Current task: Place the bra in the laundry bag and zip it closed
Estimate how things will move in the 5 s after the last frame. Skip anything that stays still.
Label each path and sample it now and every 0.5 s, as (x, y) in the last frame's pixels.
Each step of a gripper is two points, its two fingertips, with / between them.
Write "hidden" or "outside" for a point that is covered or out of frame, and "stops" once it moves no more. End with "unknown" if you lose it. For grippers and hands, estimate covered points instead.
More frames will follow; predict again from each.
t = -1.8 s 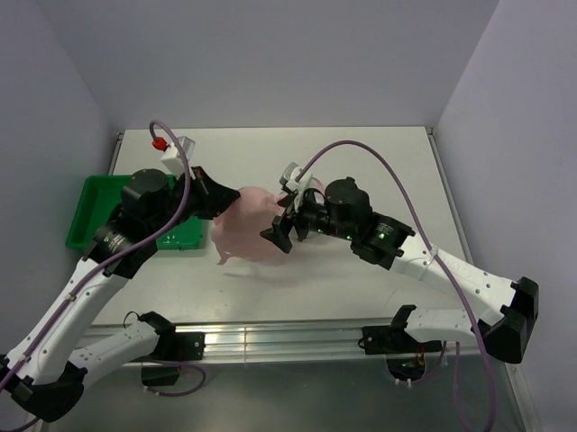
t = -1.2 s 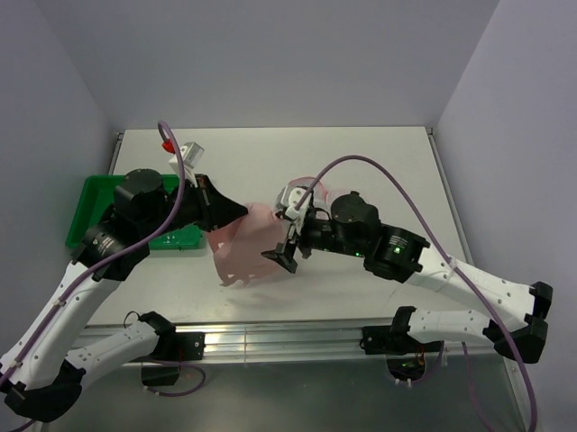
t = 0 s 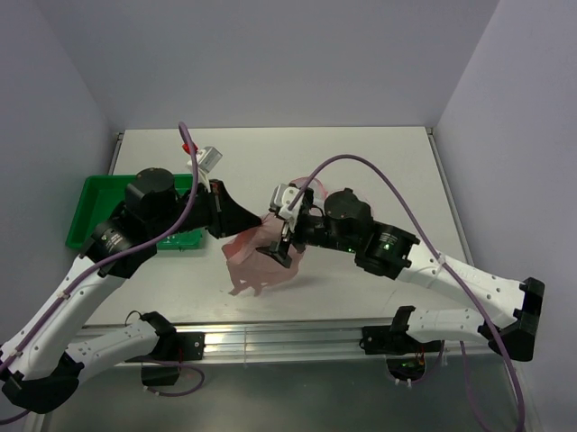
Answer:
pink bra: (263, 254) (264, 257) (280, 243) (335, 180) (360, 165) (360, 171) (340, 181) (318, 195) (319, 197) (322, 199) (319, 214)
white mesh laundry bag with pink trim: (312, 208) (312, 208) (312, 208) (312, 208) (312, 208) (312, 208) (312, 209) (311, 209) (310, 212) (310, 218) (310, 228)
robot's left gripper: (261, 220)/(261, 220) (268, 224)/(268, 224) (256, 198)/(269, 203) (238, 197)/(257, 198) (275, 173)/(292, 172) (289, 182)/(302, 182) (297, 187)/(297, 187) (301, 181)/(301, 181) (303, 189)/(303, 189) (314, 191)/(314, 191) (312, 190)/(312, 190)
robot's right gripper: (256, 247)/(268, 211) (258, 259)/(261, 223) (281, 231)/(281, 231) (341, 168)/(341, 168) (365, 157)/(366, 157) (361, 165)/(362, 165) (339, 176)/(339, 176) (315, 187)/(315, 187) (316, 196)/(316, 196) (317, 193)/(318, 193) (315, 207)/(315, 207)

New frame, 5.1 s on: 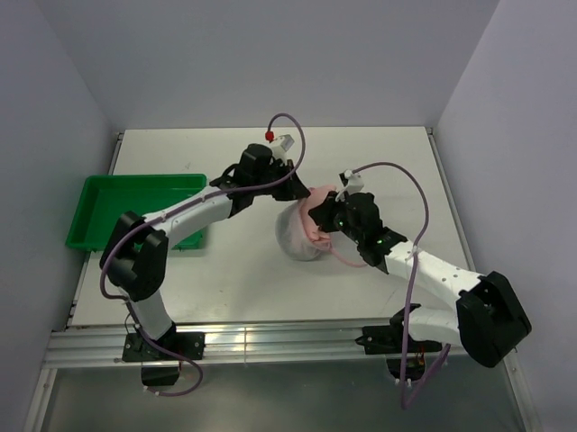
pink bra: (318, 218) (307, 231) (309, 234) (307, 233) (308, 227) (307, 225) (307, 226) (307, 227) (317, 224) (306, 229) (294, 234)
white mesh laundry bag with pink trim: (310, 230) (299, 238) (306, 234) (309, 230) (307, 230) (305, 231) (305, 232) (306, 231) (314, 225) (305, 228) (293, 231)
robot's left gripper: (309, 194)/(309, 194) (302, 212)/(302, 212) (305, 214)/(305, 214) (301, 224)/(301, 224) (291, 221)/(291, 221) (290, 222)/(290, 222) (289, 223)/(289, 223) (288, 224)/(288, 224) (289, 210)/(289, 210) (283, 214)/(285, 214) (284, 213)/(295, 216)
robot's right gripper: (310, 212)/(310, 212) (297, 227)/(298, 227) (306, 221)/(306, 221) (307, 219)/(322, 222) (307, 207)/(333, 209) (346, 216)/(367, 231) (340, 215)/(354, 234) (354, 218)/(354, 219) (352, 184)/(352, 184) (333, 205)/(333, 205) (320, 201)/(320, 201)

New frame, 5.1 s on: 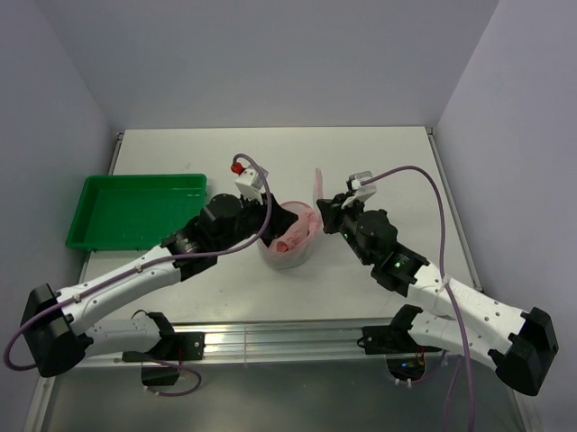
robot's left gripper: (289, 213)/(296, 215) (295, 226)/(298, 227) (295, 226)/(302, 227) (264, 206)/(281, 207) (241, 228)/(257, 227) (266, 229)/(266, 229) (267, 217)/(267, 217) (264, 216)/(266, 216) (246, 215)/(260, 214) (283, 257)/(296, 259) (302, 260)/(315, 262)
robot's right gripper: (318, 200)/(318, 200) (309, 193)/(309, 193) (304, 193)/(304, 193) (316, 194)/(316, 194) (319, 197)/(319, 197) (315, 201)/(315, 201) (272, 233)/(290, 219) (318, 230)/(333, 230) (317, 228)/(336, 236) (315, 225)/(332, 234) (315, 222)/(323, 226)

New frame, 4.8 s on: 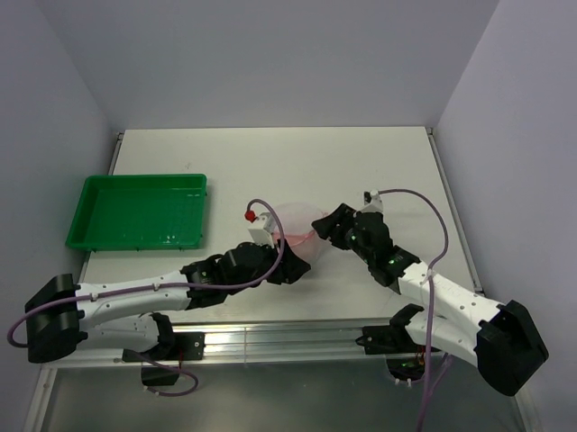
robot's left gripper: (297, 263)/(309, 265) (307, 255)/(322, 255) (308, 250)/(321, 247) (304, 248)/(316, 245) (299, 246)/(311, 242) (307, 250)/(318, 247) (295, 241)/(307, 238) (257, 233)/(272, 226) (277, 221)/(277, 221) (278, 224)/(278, 224) (289, 237)/(289, 237)
robot's right gripper: (314, 222)/(326, 228) (319, 224)/(319, 224) (323, 226)/(325, 226) (313, 221)/(334, 228) (318, 222)/(322, 224) (320, 219)/(320, 219) (317, 215)/(317, 215) (314, 214)/(314, 214) (312, 214)/(317, 214) (315, 218)/(335, 221) (320, 239)/(333, 243)

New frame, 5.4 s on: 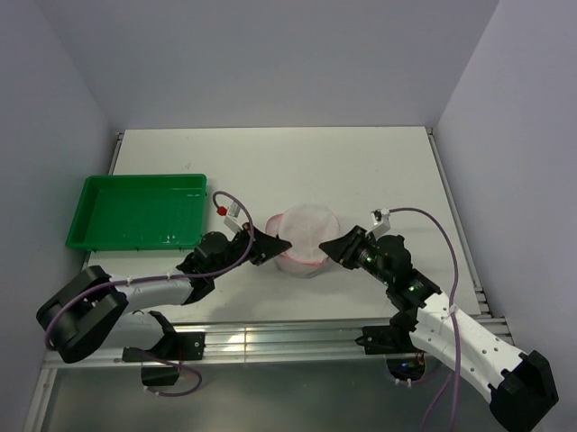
white mesh laundry bag with pink trim: (304, 240) (303, 239) (306, 235) (307, 235) (307, 235) (307, 236) (307, 237) (306, 237) (306, 235) (304, 230) (303, 225)
robot's left gripper: (290, 244)/(290, 244) (285, 241)/(292, 239) (307, 269)/(314, 268) (316, 265)/(324, 262) (311, 259)/(321, 256) (315, 256)/(321, 255) (317, 256)/(319, 255) (318, 255)/(320, 255) (317, 254)/(317, 254) (296, 252)/(296, 252) (273, 249)/(273, 249)
robot's right gripper: (320, 244)/(324, 246) (321, 240)/(322, 240) (323, 236)/(324, 236) (323, 235)/(324, 236) (323, 236)/(324, 236) (324, 236)/(324, 236) (324, 237)/(324, 237) (324, 237)/(324, 237) (322, 235)/(323, 236) (319, 226)/(320, 226) (319, 215)/(320, 215)

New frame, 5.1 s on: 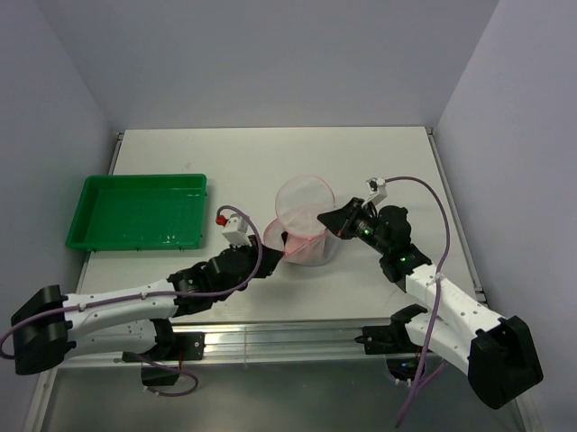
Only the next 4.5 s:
robot's left gripper: (280, 252)/(281, 252) (316, 259)/(326, 258) (313, 248)/(322, 246) (310, 246)/(319, 244) (313, 244)/(315, 243) (308, 246)/(308, 246) (283, 250)/(283, 250) (294, 249)/(294, 249) (308, 253)/(308, 253) (292, 254)/(292, 254)
robot's right gripper: (319, 215)/(320, 215) (320, 216)/(321, 216) (320, 219)/(320, 219) (320, 219)/(321, 219) (320, 220)/(320, 220) (319, 221)/(319, 221) (314, 219)/(314, 219) (317, 209)/(337, 211) (309, 242)/(315, 244) (317, 229)/(317, 229)

